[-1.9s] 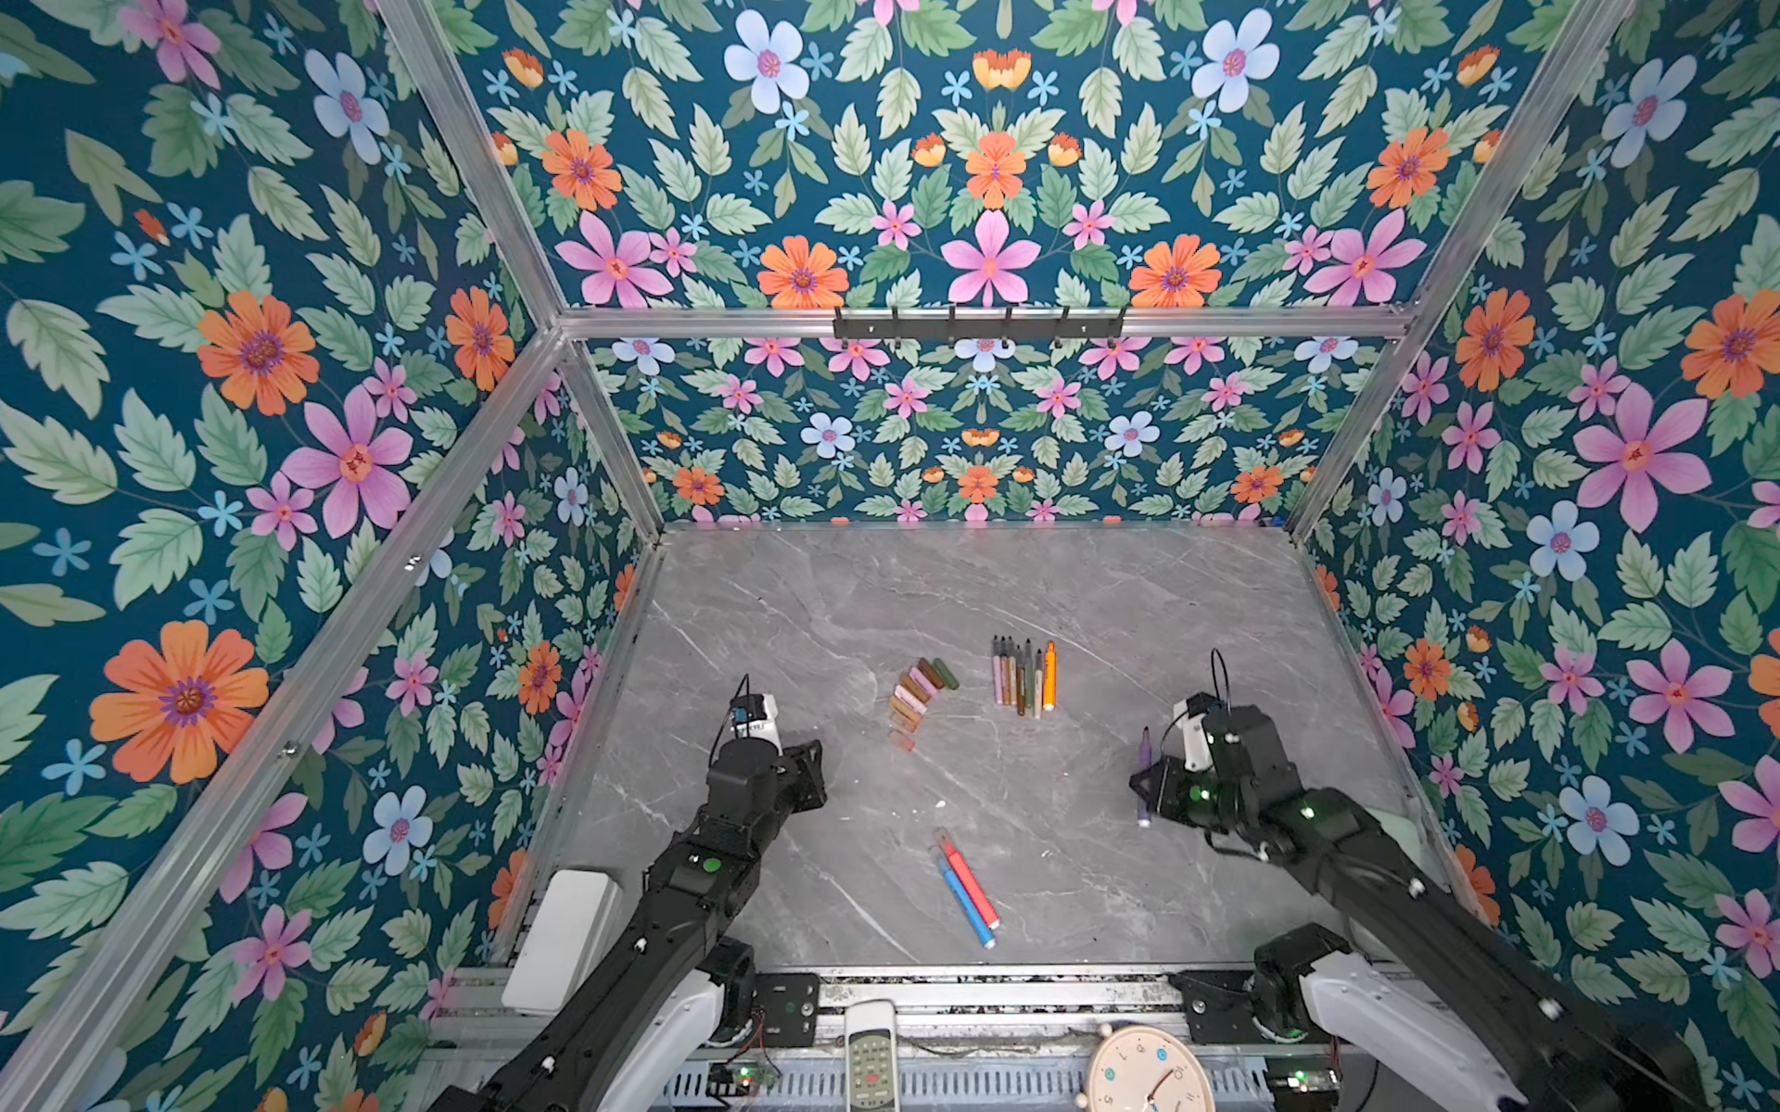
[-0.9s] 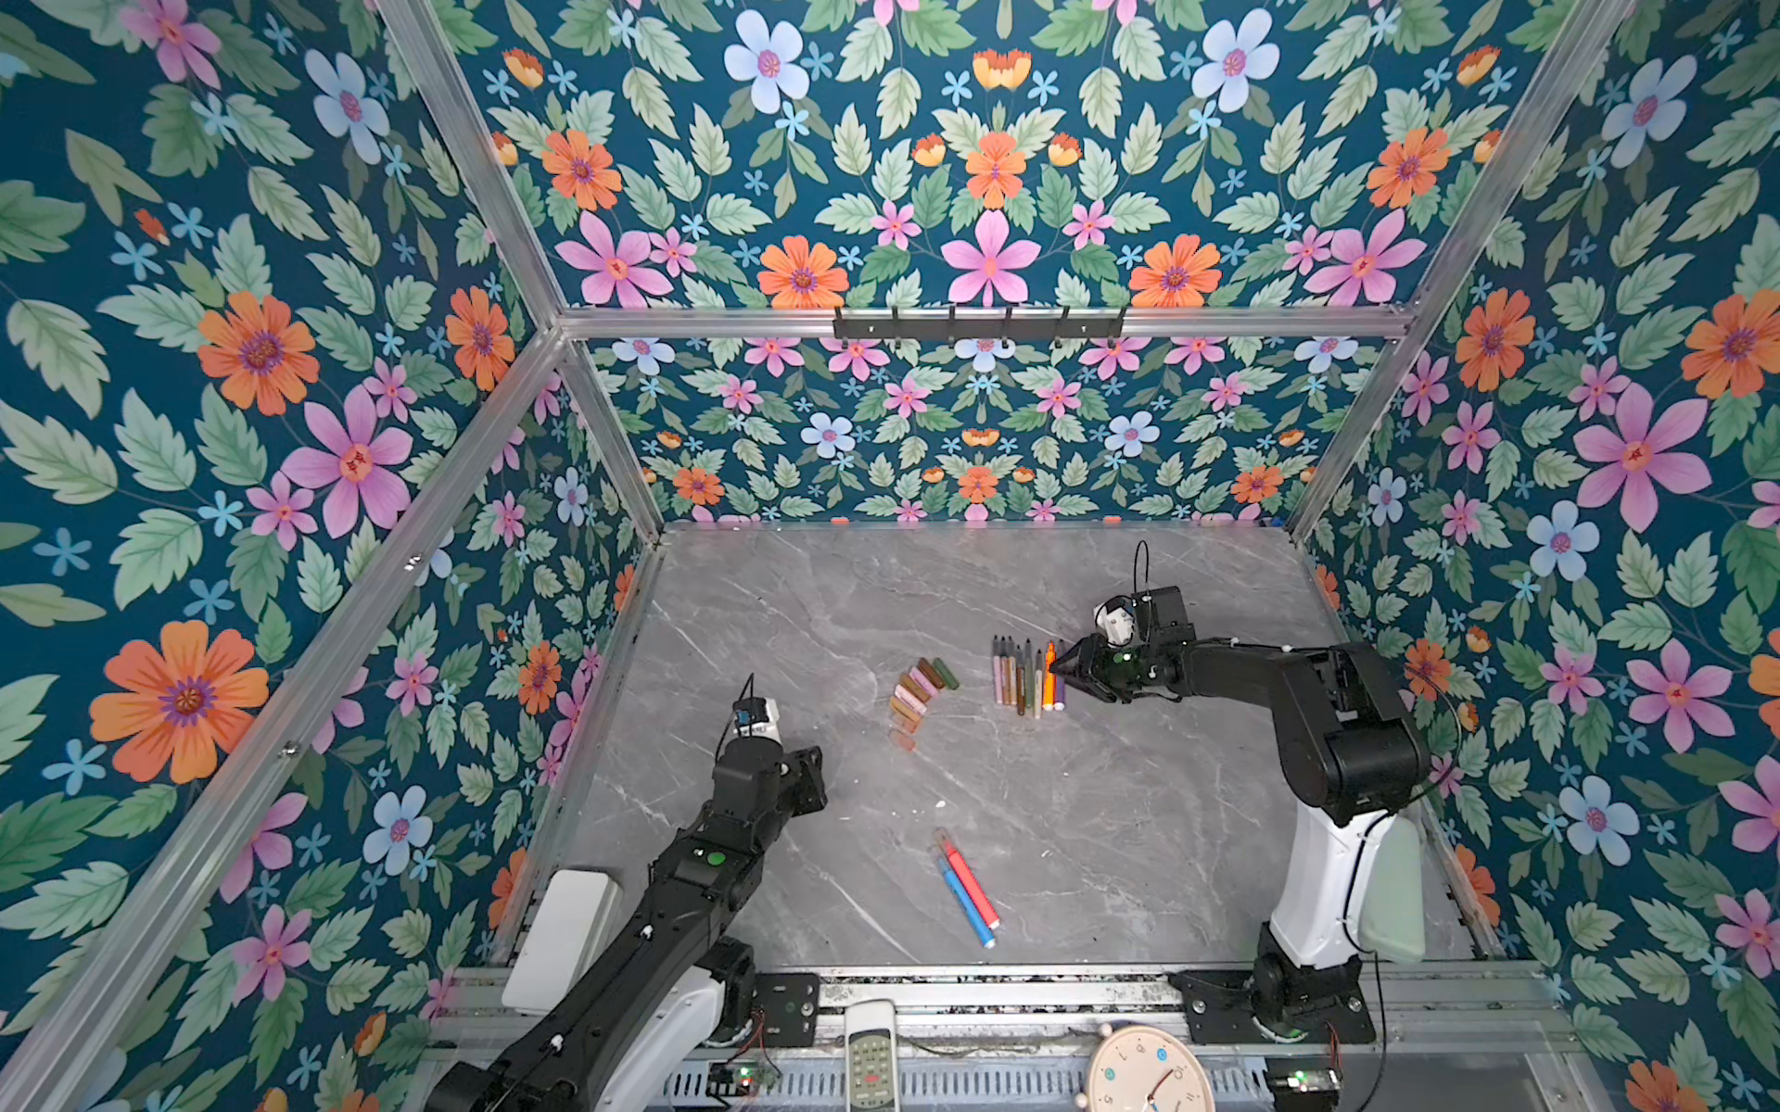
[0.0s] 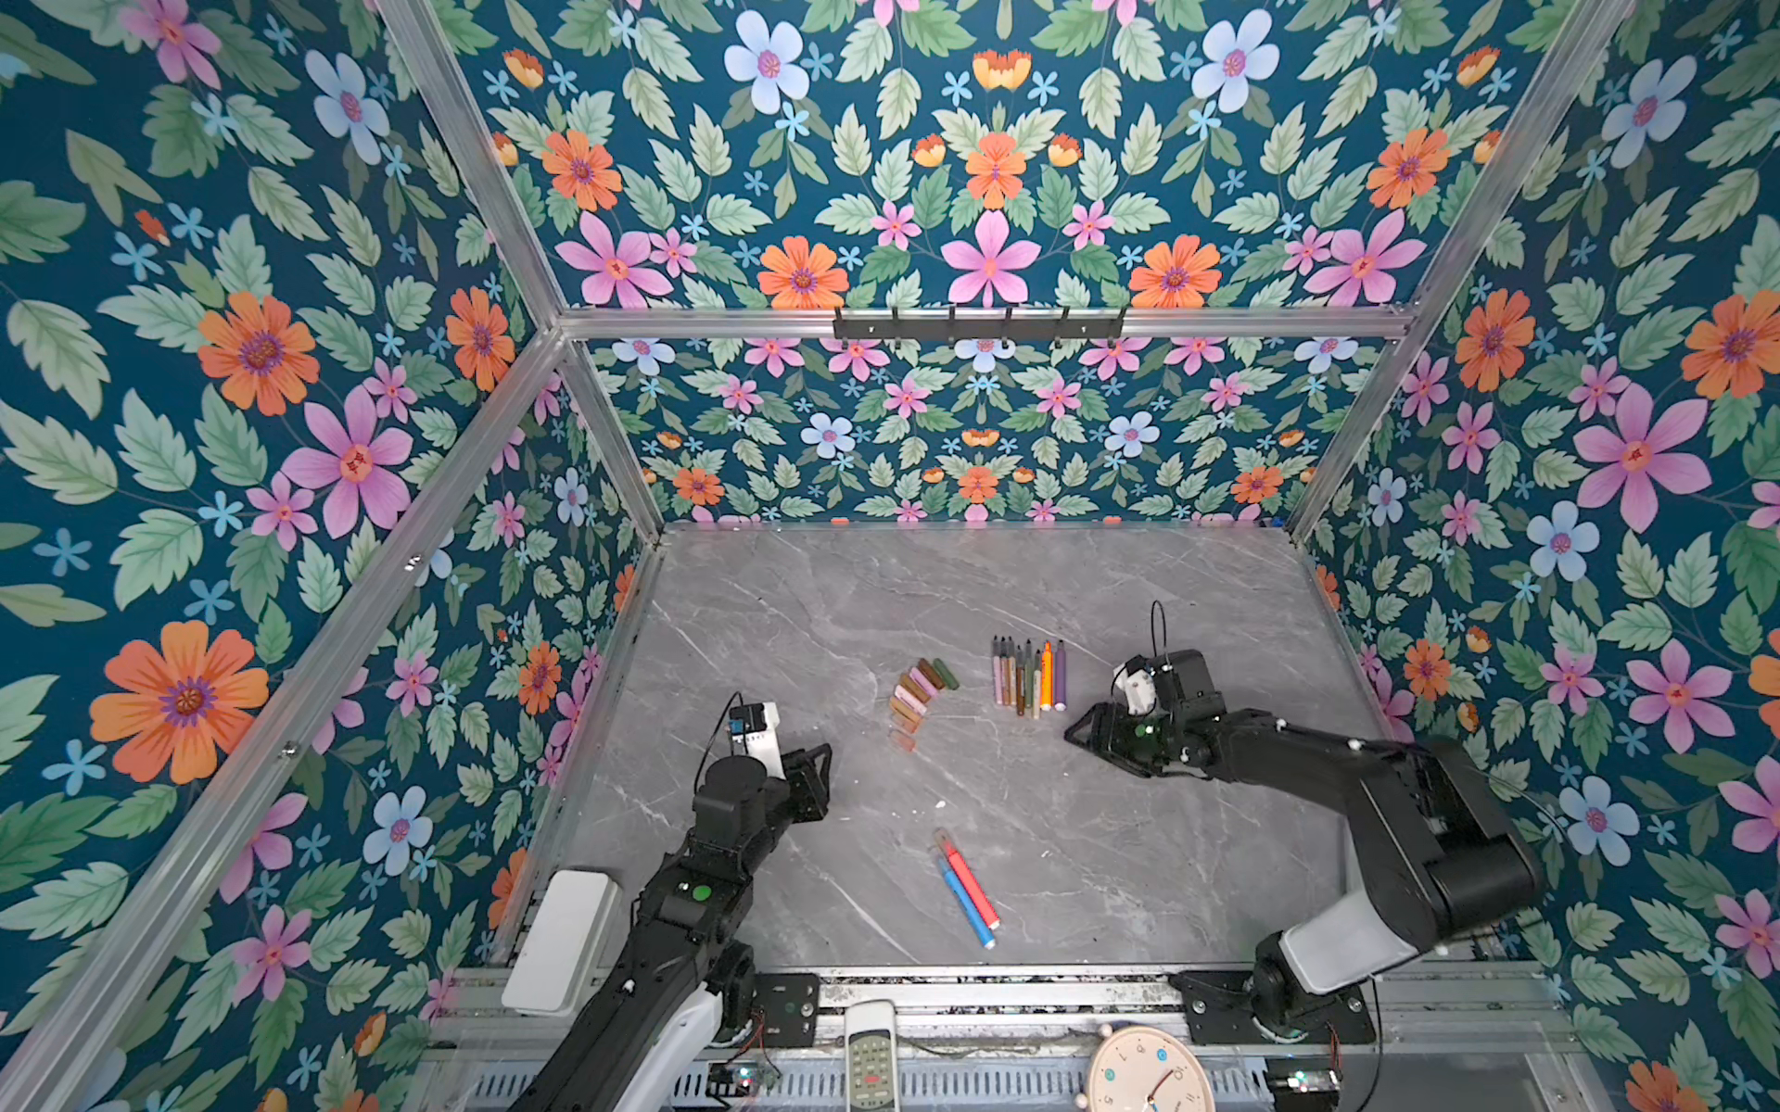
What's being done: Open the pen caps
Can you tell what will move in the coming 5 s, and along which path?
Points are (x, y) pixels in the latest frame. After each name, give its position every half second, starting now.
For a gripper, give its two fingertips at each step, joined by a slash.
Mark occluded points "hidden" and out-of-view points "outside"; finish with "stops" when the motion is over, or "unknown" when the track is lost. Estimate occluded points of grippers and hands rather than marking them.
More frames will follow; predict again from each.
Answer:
red marker: (971, 881) (971, 881) hidden hidden hidden hidden hidden (1032, 840) stops
translucent red pen cap: (943, 840) (943, 840) hidden hidden hidden hidden hidden (1012, 790) stops
robot's left gripper: (807, 754)/(830, 751) (804, 749)/(829, 746) (806, 752)/(832, 748) (805, 752)/(830, 748) (805, 753)/(830, 749) (805, 753)/(831, 749) (839, 723)/(860, 716) (956, 746)/(974, 740) (1002, 760)/(1018, 753) (1023, 769)/(1031, 765) (1028, 763)/(1031, 761)
robot's right gripper: (1065, 735)/(1094, 750) (1018, 866)/(1040, 859) (958, 888)/(976, 878) (970, 890)/(991, 882) (986, 893)/(1007, 885) (993, 889)/(1005, 885) (1033, 874)/(1038, 872) (1030, 844)/(1034, 843) (1026, 845)/(1030, 844) (1029, 835)/(1033, 834) (1029, 832)/(1038, 830)

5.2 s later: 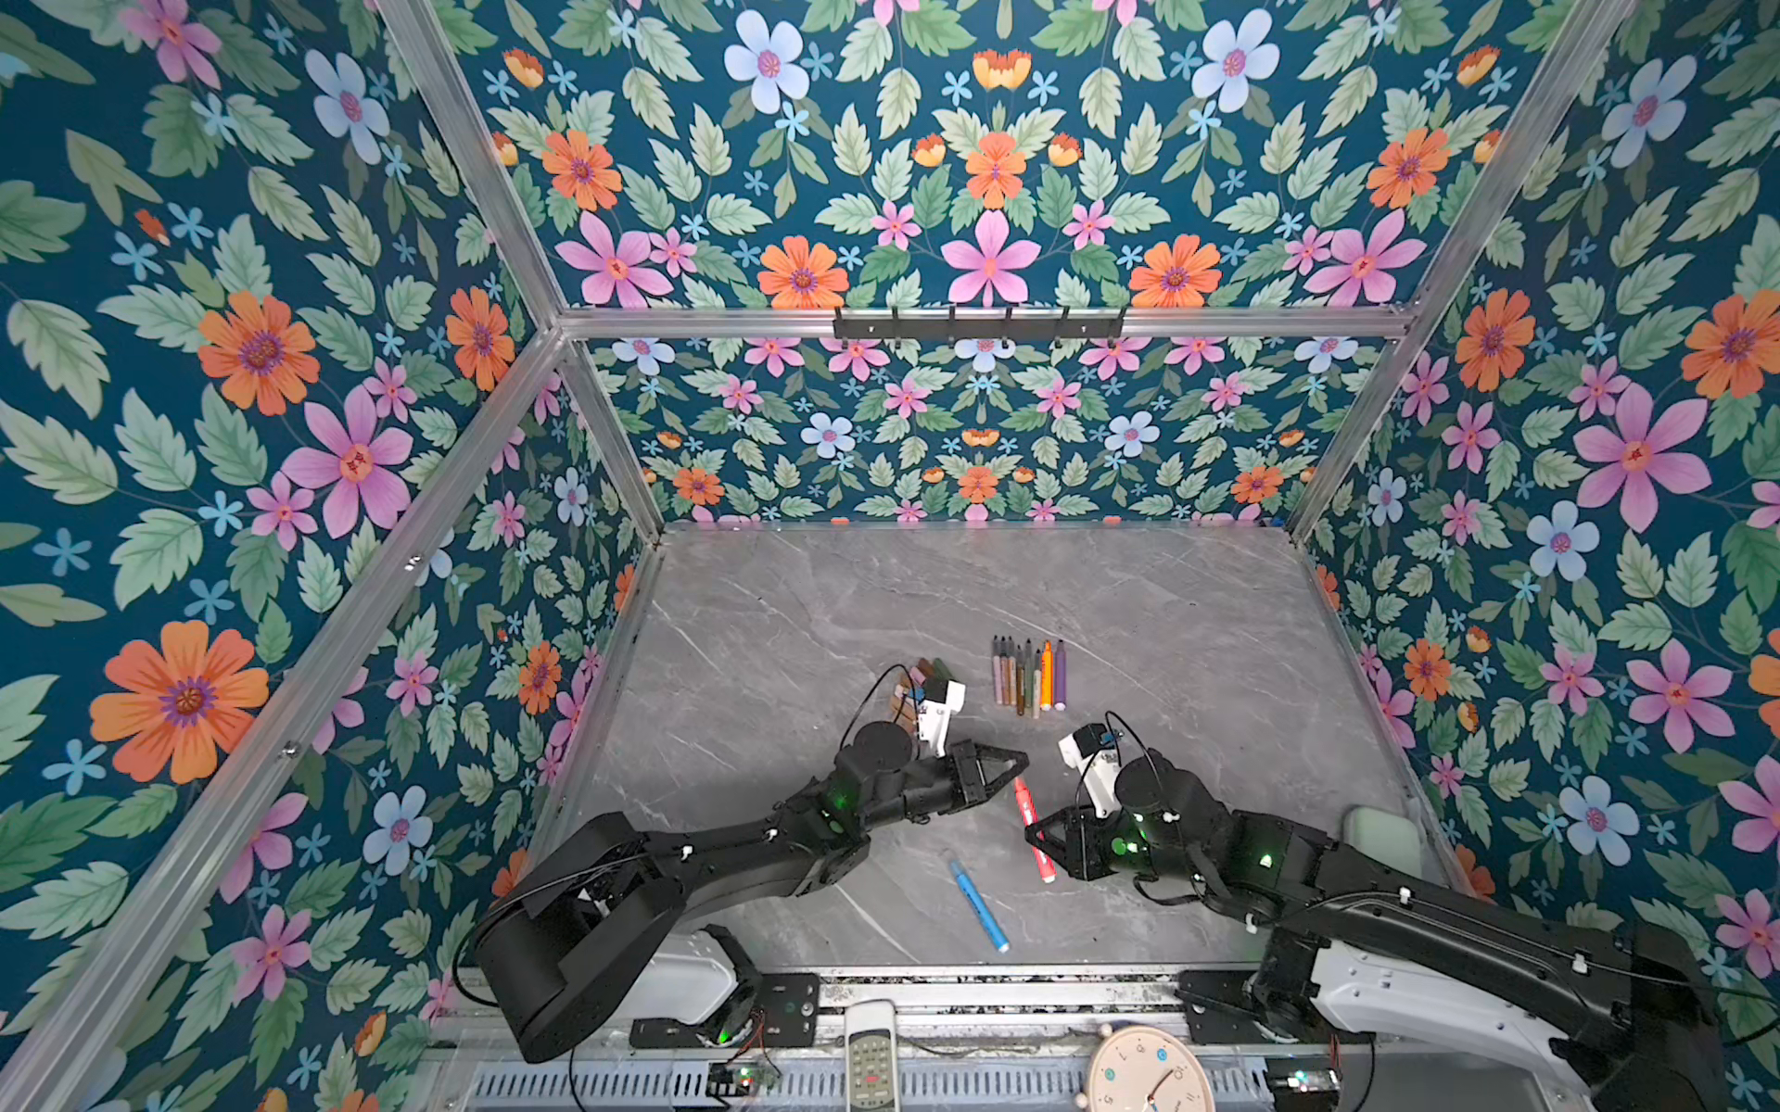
red marker: (1032, 831) (1033, 831) (1037, 835) (1048, 862) (1108, 861) (1146, 858) (1146, 857) (1146, 856) (1144, 845) (1134, 790) (1124, 734)
translucent red pen cap: (1018, 778) (1016, 774) (998, 751) (924, 685) (897, 735) (884, 767) (891, 765) (914, 760) (934, 756) stops
robot's left gripper: (1024, 763)/(1027, 761) (1016, 765)/(1020, 763) (1016, 760)/(1019, 758) (926, 681)/(929, 677) (884, 739)/(889, 736) (886, 776)/(890, 773) (877, 763)/(887, 753) (875, 763)/(892, 745) (879, 769)/(894, 754) (829, 750)/(861, 746) (811, 757)/(873, 752)
robot's right gripper: (1027, 833)/(1036, 831) (1018, 841)/(1032, 840) (1027, 848)/(1032, 847) (1040, 893)/(1046, 892) (1119, 875)/(1126, 875) (1140, 883)/(1147, 884) (1140, 883)/(1148, 883) (1140, 883)/(1148, 883) (1140, 884)/(1148, 884) (1134, 845)/(1141, 848) (1115, 742)/(1121, 746)

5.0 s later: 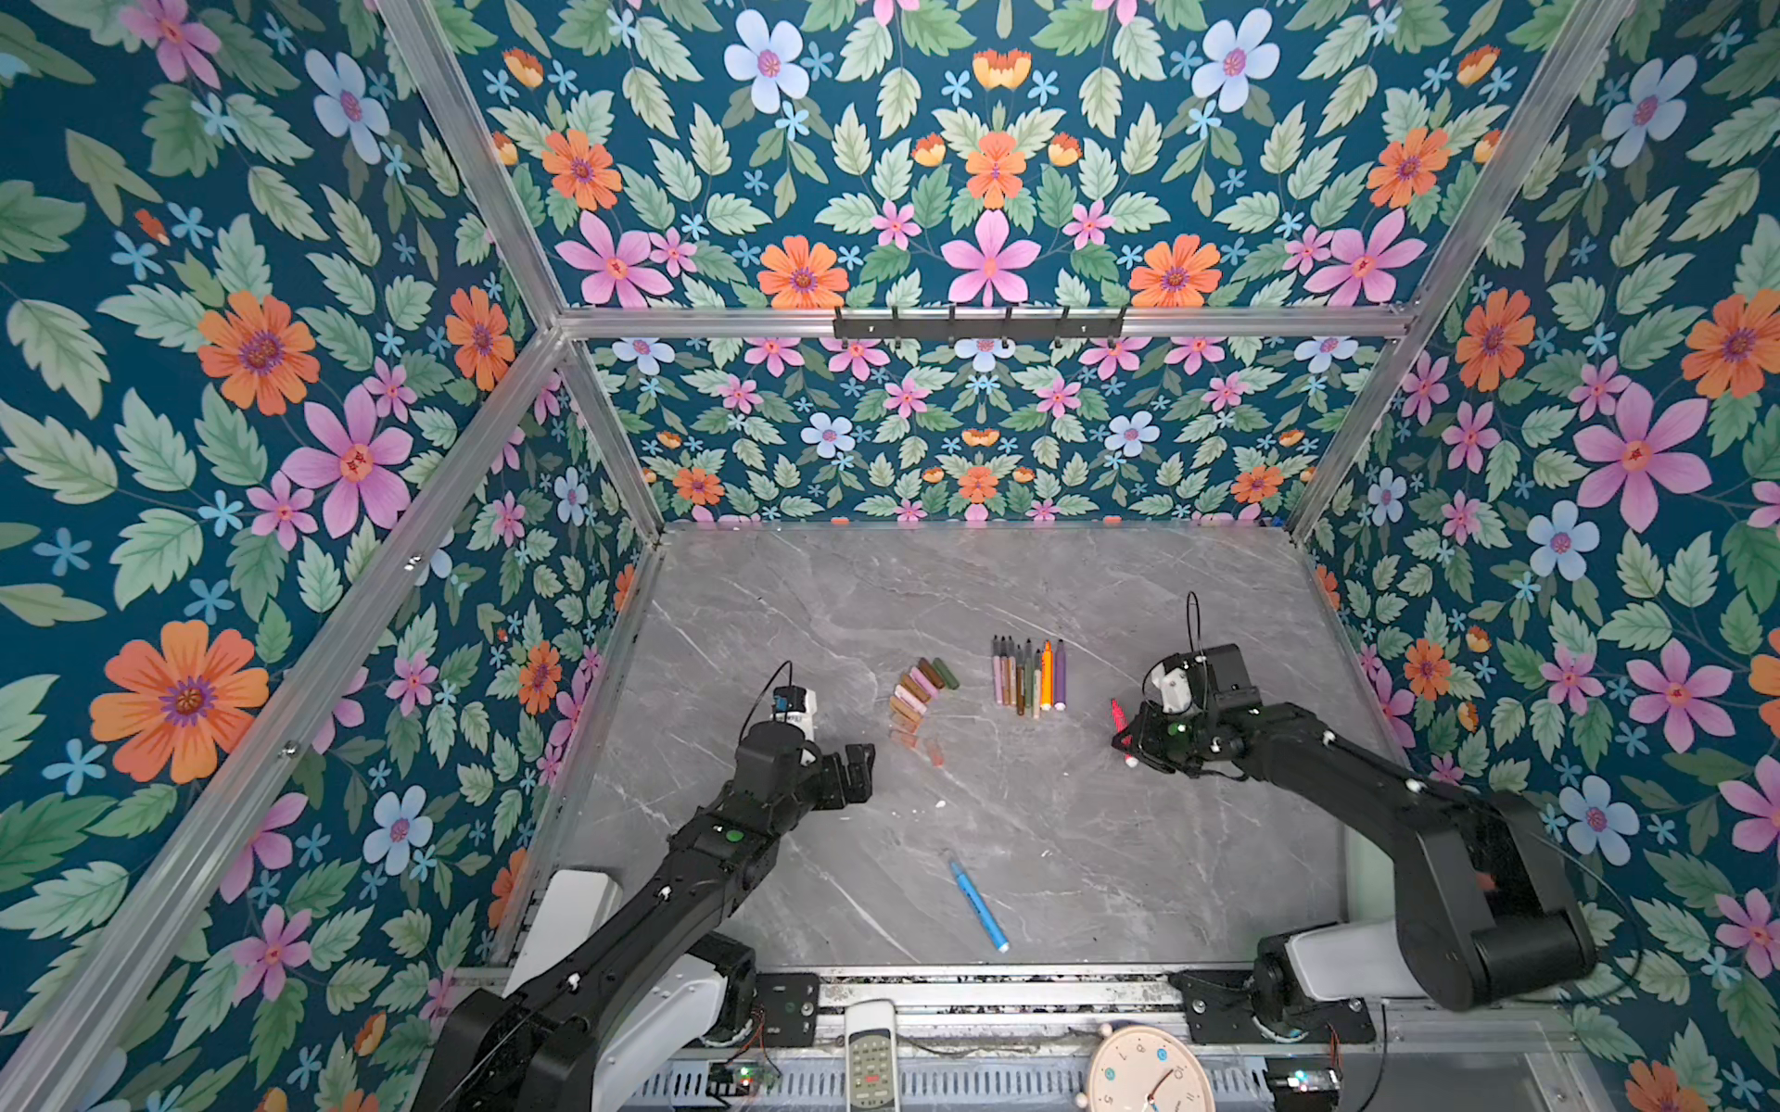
red marker: (1124, 734) (1091, 699) (1071, 678) stops
robot's left gripper: (811, 757)/(873, 752) (810, 758)/(873, 754) (811, 757)/(873, 754) (808, 753)/(870, 749) (800, 754)/(863, 748) (799, 754)/(862, 748) (799, 754)/(862, 748) (773, 749)/(838, 739) stops
robot's right gripper: (1115, 742)/(1121, 746) (1087, 690)/(1096, 697) (1081, 688)/(1099, 702) (1026, 759)/(1046, 760) (940, 755)/(961, 748) (931, 753)/(953, 745) (943, 753)/(950, 750) (900, 754)/(906, 749) (892, 748)/(898, 741) (893, 742)/(905, 727) (929, 748)/(942, 736)

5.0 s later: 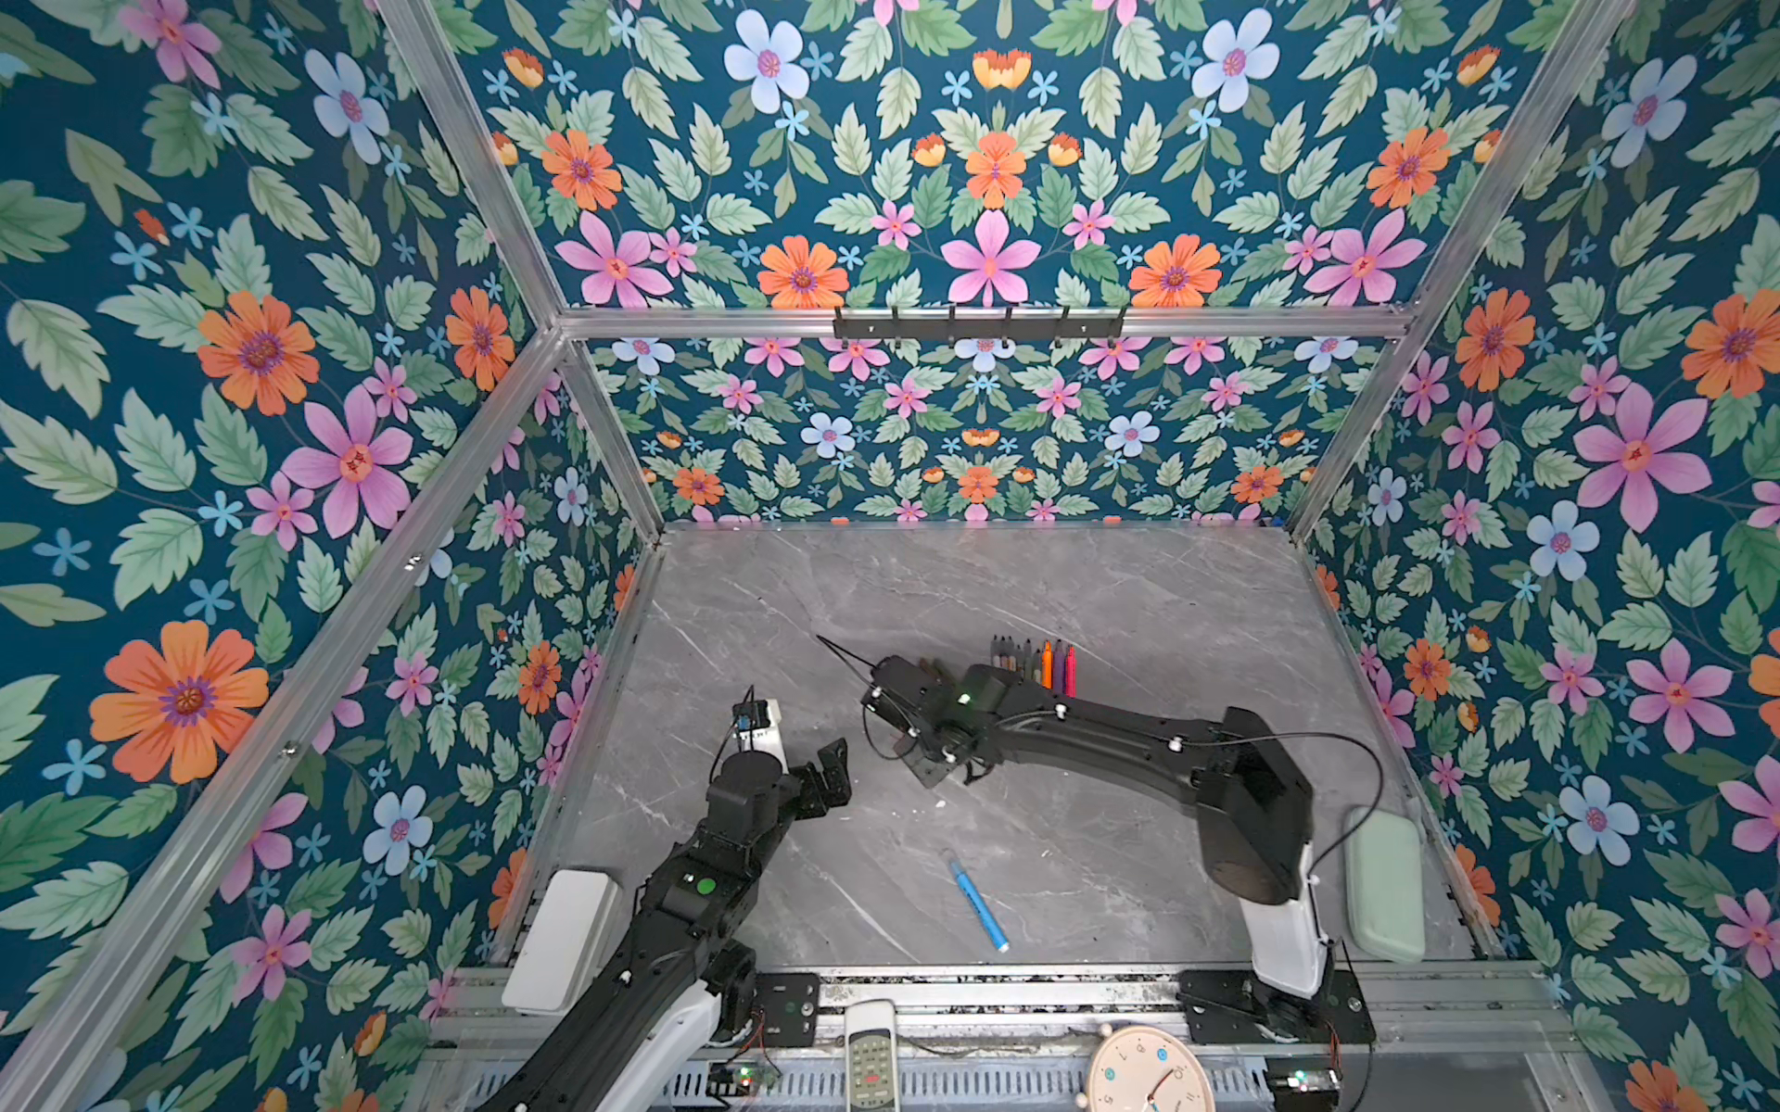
blue marker: (979, 906) (979, 906) (979, 906) (979, 906) (979, 906) (991, 893) (1010, 872) (1030, 851) (1046, 839) (1060, 833) (1048, 817)
translucent blue pen cap: (954, 865) (954, 865) (954, 865) hidden hidden hidden hidden (1015, 798) (1024, 793) (1040, 785) (1027, 767)
robot's left gripper: (779, 756)/(844, 746) (782, 747)/(845, 741) (782, 750)/(846, 745) (770, 752)/(836, 742) (776, 755)/(842, 748) (784, 752)/(850, 746) (774, 747)/(840, 739) (788, 744)/(851, 732) (885, 719)/(937, 716) (937, 720)/(982, 716) (979, 723)/(1003, 718)
robot's right gripper: (929, 748)/(942, 736) (1005, 815)/(1020, 810) (1055, 725)/(1083, 718) (1001, 800)/(1022, 794) (977, 901)/(1001, 889) (962, 912)/(991, 897) (976, 911)/(982, 908) (995, 867)/(1001, 864) (1065, 819)/(1071, 818) (1061, 827)/(1067, 826) (1040, 819)/(1046, 819)

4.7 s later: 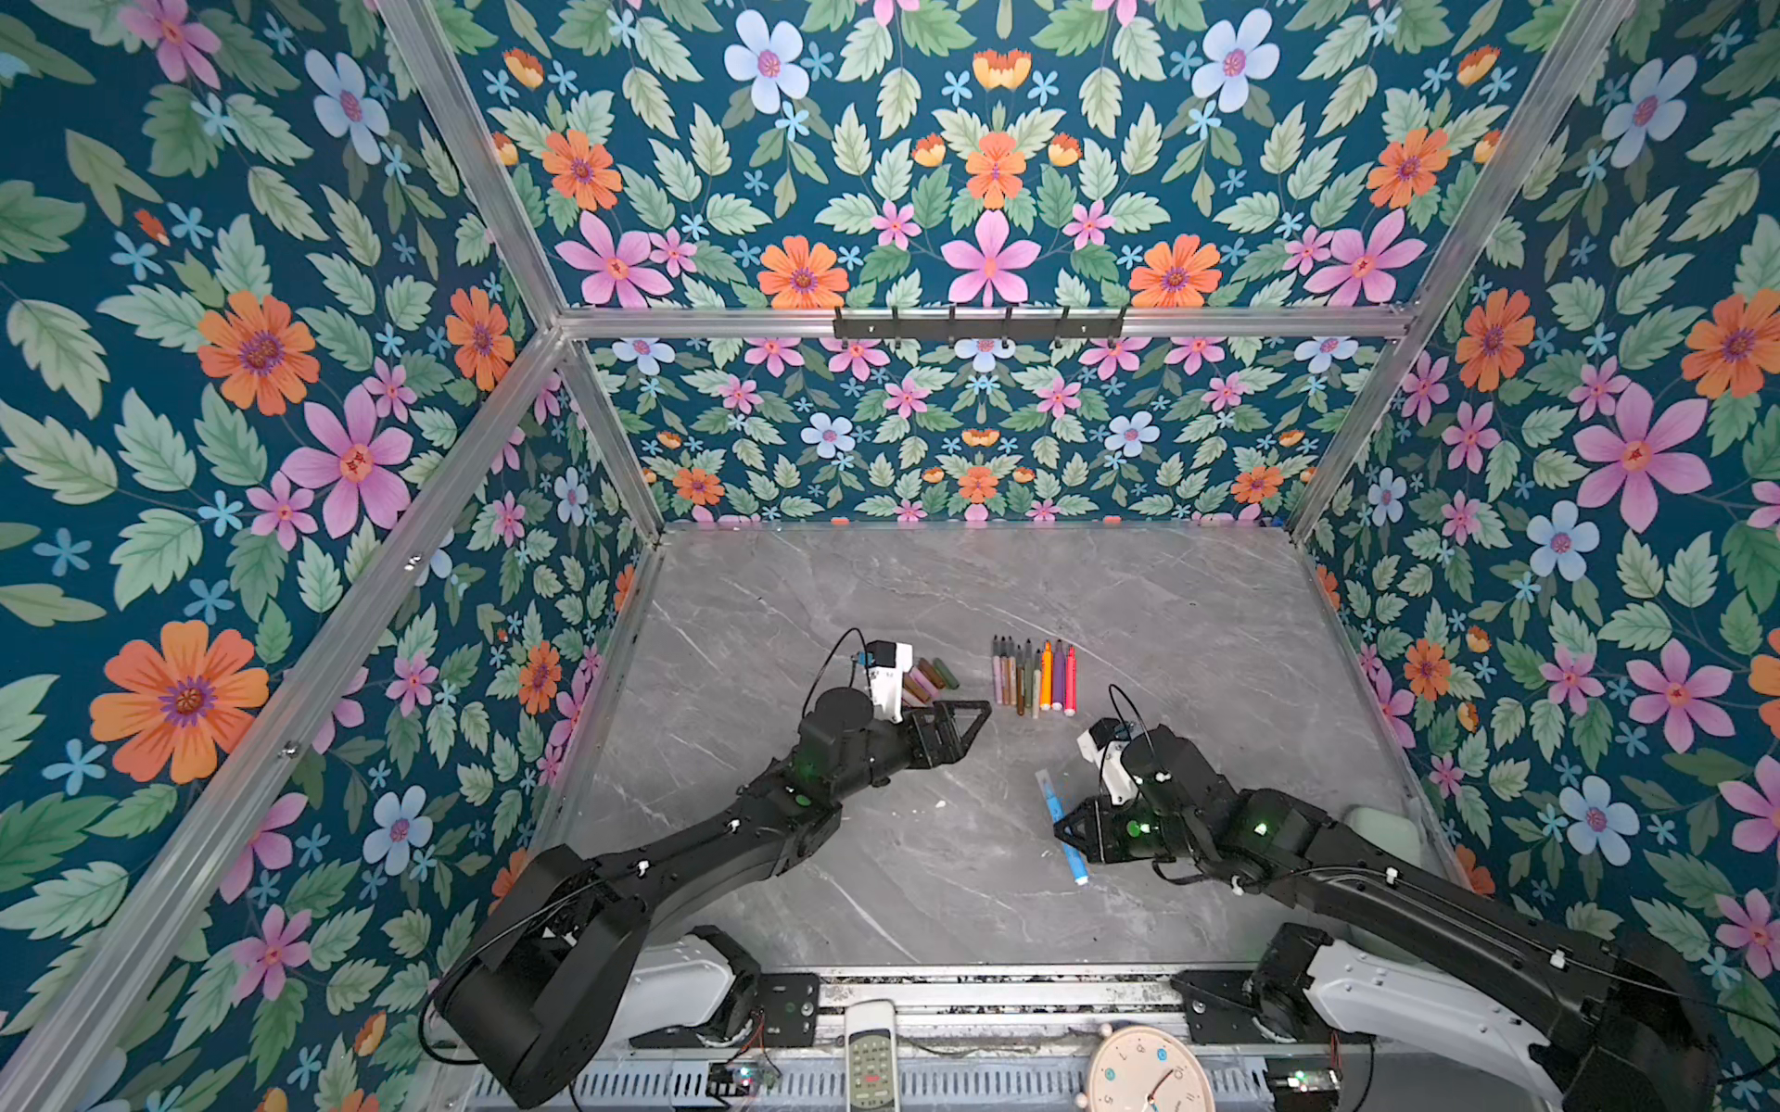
blue marker: (1065, 831) (1042, 807) (1037, 790) (1031, 783) (1005, 758) (1012, 768) (1023, 773) (1030, 785) (1046, 815) (1051, 826) (1099, 820)
translucent blue pen cap: (1046, 781) (1020, 758) (1016, 742) (1010, 737) (981, 717) (990, 726) (1000, 728) (997, 712) (979, 678) (943, 684) (912, 753)
robot's left gripper: (947, 713)/(989, 709) (1007, 729)/(1022, 724) (1026, 734)/(1033, 731) (1026, 723)/(1029, 722) (986, 701)/(991, 701) (997, 713)/(1001, 711) (1011, 715)/(1014, 713) (1018, 712)/(1022, 711) (986, 675)/(990, 673) (953, 675)/(956, 672) (914, 754)/(918, 751)
robot's right gripper: (1055, 832)/(1061, 831) (1032, 806)/(1038, 805) (1028, 788)/(1035, 787) (1025, 795)/(1053, 787) (1040, 810)/(1063, 803) (1018, 808)/(1037, 796) (1012, 802)/(1021, 795) (1023, 805)/(1027, 802) (1046, 837)/(1050, 834) (1053, 853)/(1057, 851) (1095, 845)/(1102, 843)

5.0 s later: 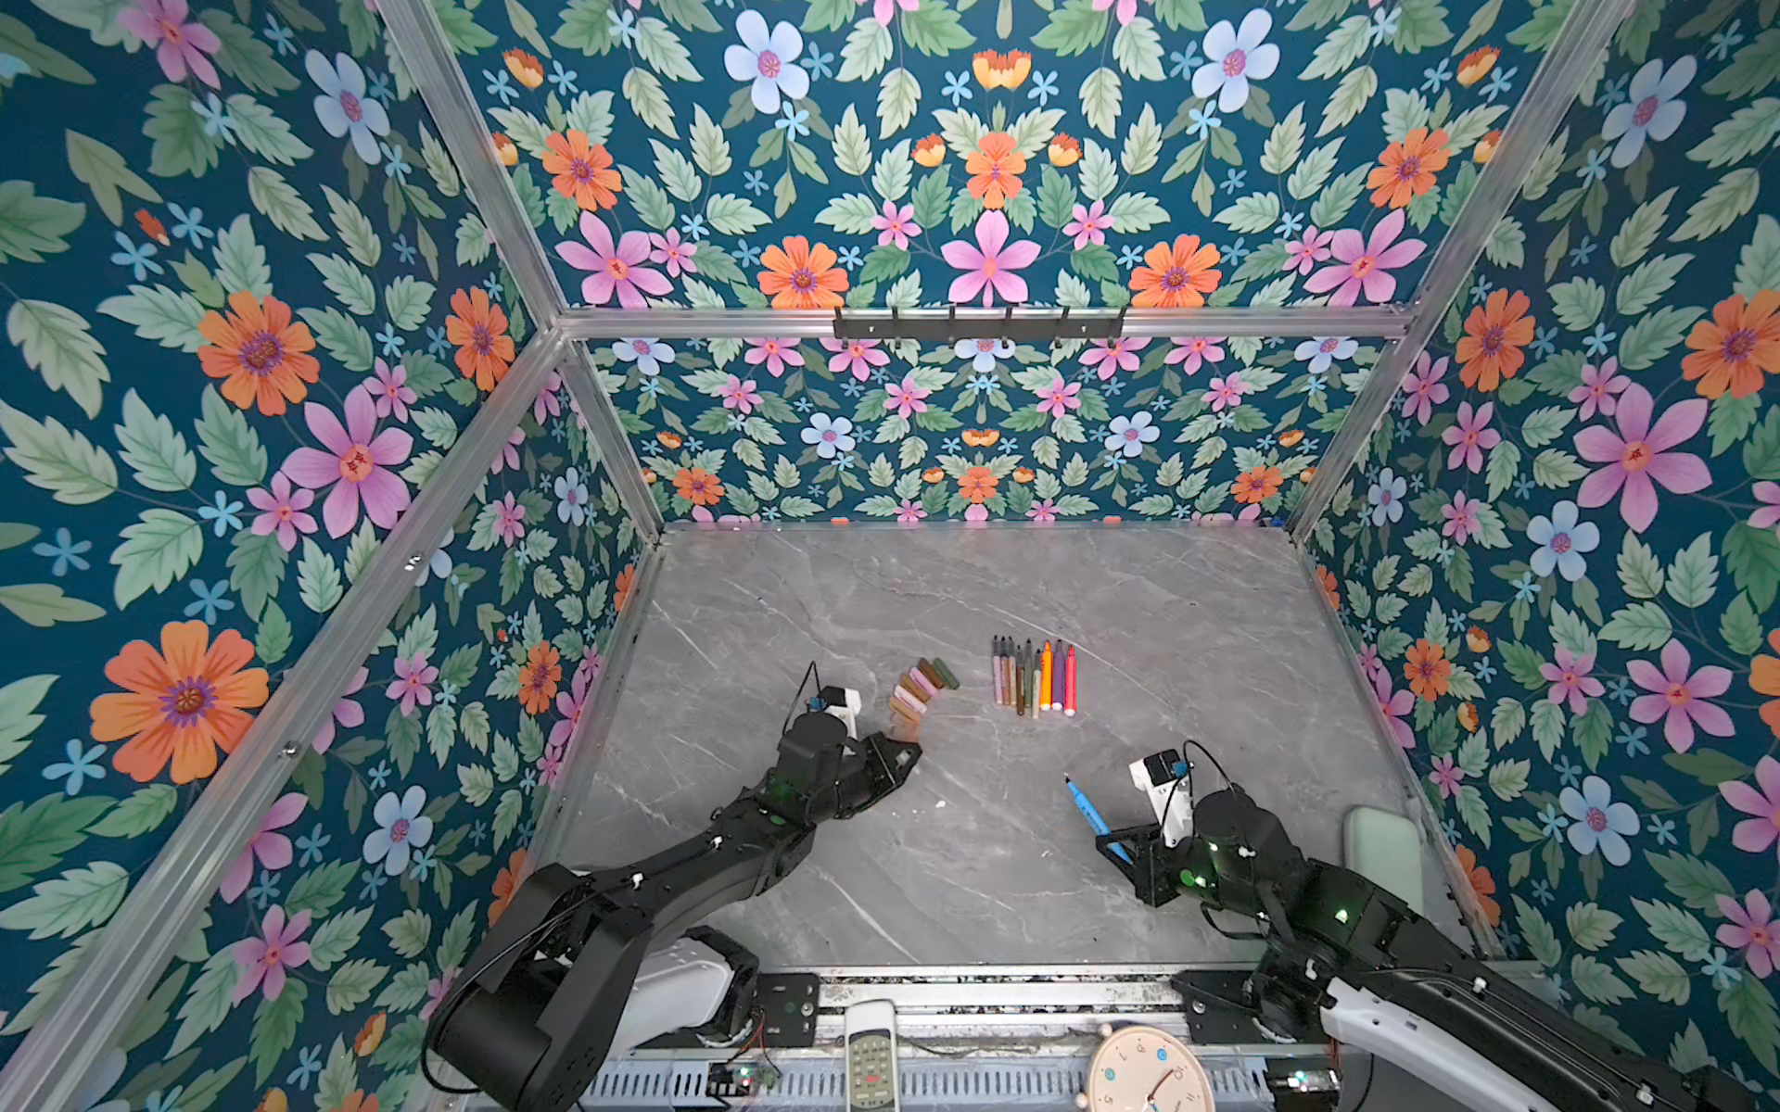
blue marker: (1099, 820) (1112, 818) (1112, 820) (1110, 820) (1110, 819) (1122, 807) (1151, 764) (1110, 689) (1102, 686) (1095, 682) (1087, 678)
robot's left gripper: (914, 754)/(918, 751) (889, 775)/(893, 771) (890, 769)/(894, 765) (884, 768)/(897, 756) (882, 773)/(893, 761) (876, 723)/(891, 716) (816, 759)/(838, 756) stops
robot's right gripper: (1095, 845)/(1102, 843) (1110, 843)/(1117, 840) (1108, 847)/(1115, 844) (1107, 844)/(1113, 842) (1107, 845)/(1113, 843) (1116, 835)/(1123, 833) (1145, 773)/(1152, 776) (1103, 700)/(1110, 702) (1089, 681)/(1095, 683) stops

